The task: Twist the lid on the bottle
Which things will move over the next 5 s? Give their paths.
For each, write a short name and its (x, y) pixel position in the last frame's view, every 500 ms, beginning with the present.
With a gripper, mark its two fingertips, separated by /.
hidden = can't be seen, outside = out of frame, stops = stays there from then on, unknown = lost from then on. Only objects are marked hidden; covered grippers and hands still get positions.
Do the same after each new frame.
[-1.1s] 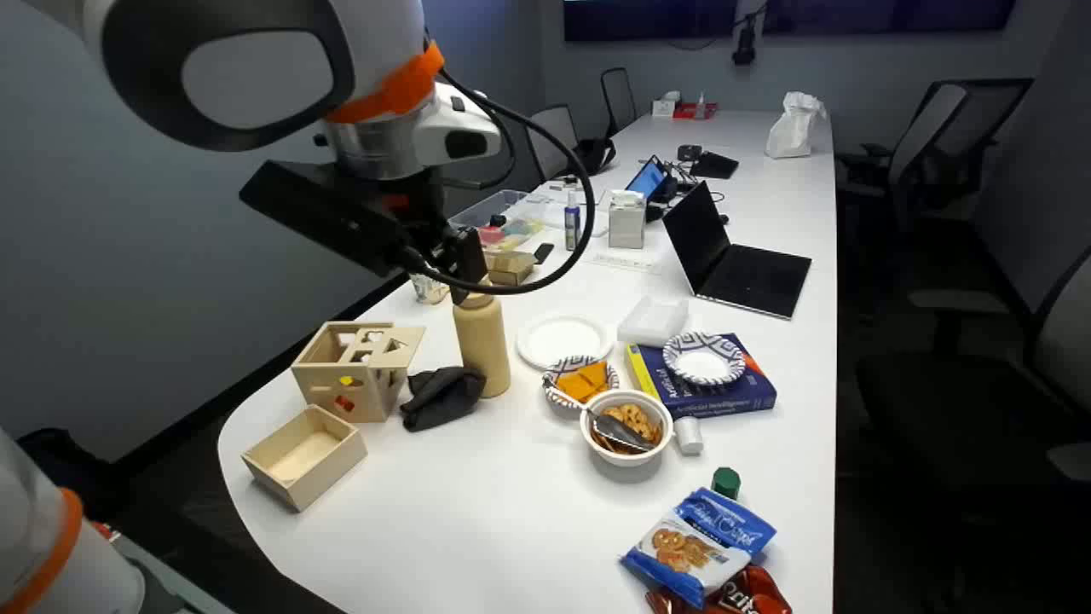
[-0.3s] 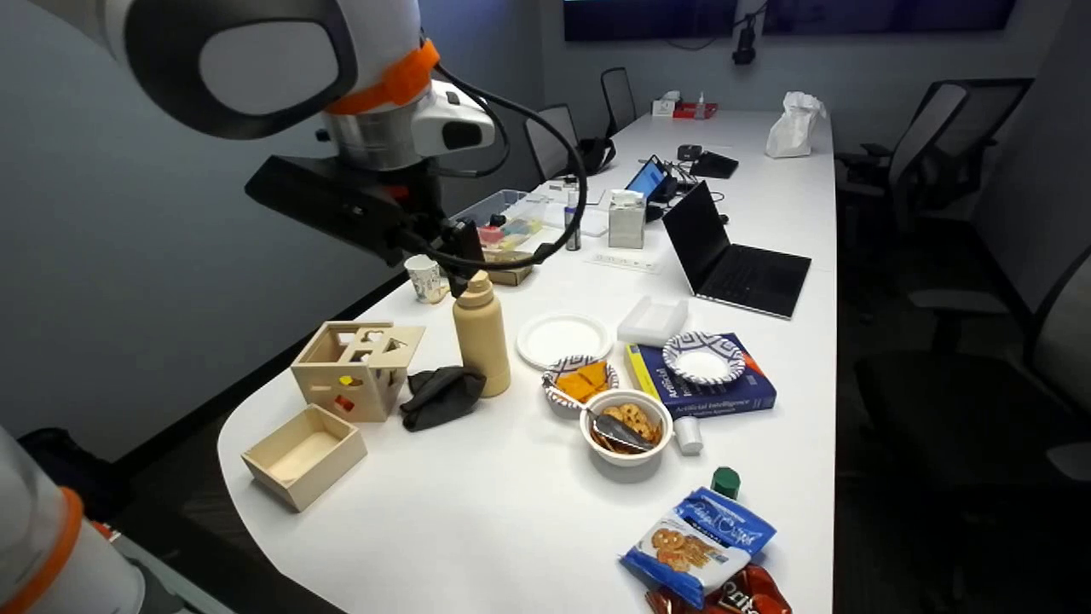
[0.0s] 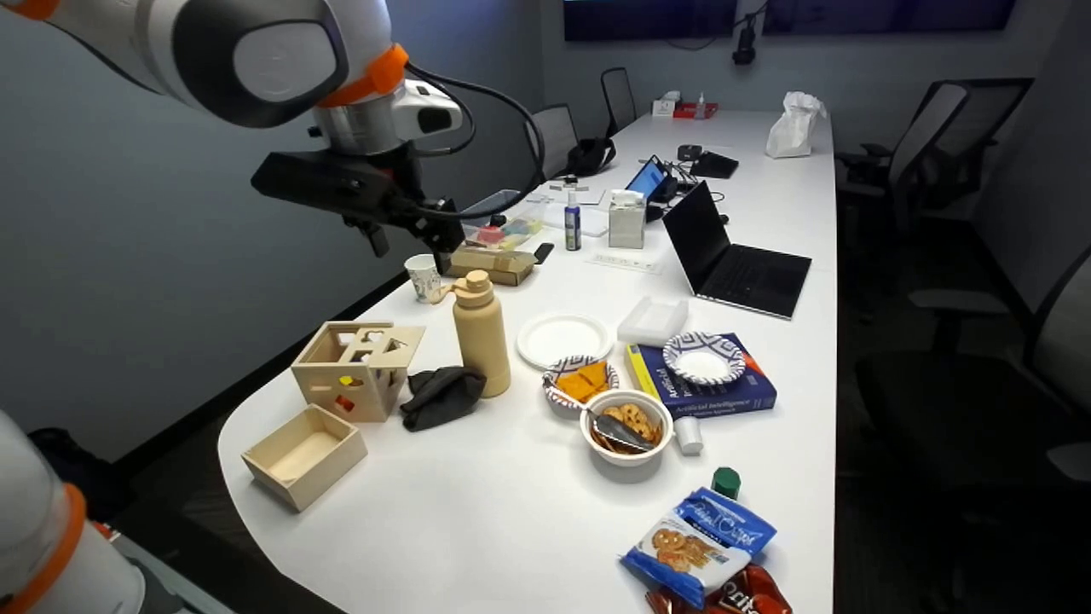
gripper: (444, 270)/(387, 256) (458, 273)/(407, 264) (484, 270)/(437, 262) (494, 279)/(449, 272) (500, 281)/(457, 273) (498, 281)/(465, 275) (490, 282)/(470, 279) stops

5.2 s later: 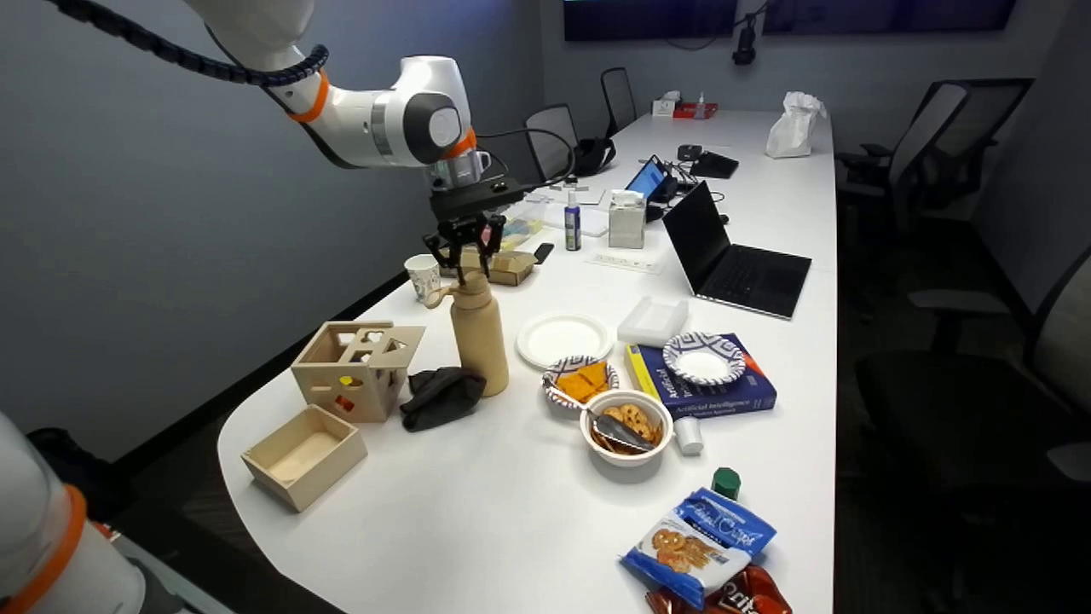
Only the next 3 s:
gripper: (486, 276)/(464, 284) (483, 276)/(464, 284) (483, 275)/(466, 285) (480, 275)/(466, 286) (477, 275)/(466, 287) (470, 270)/(457, 285) (455, 227)/(427, 248)

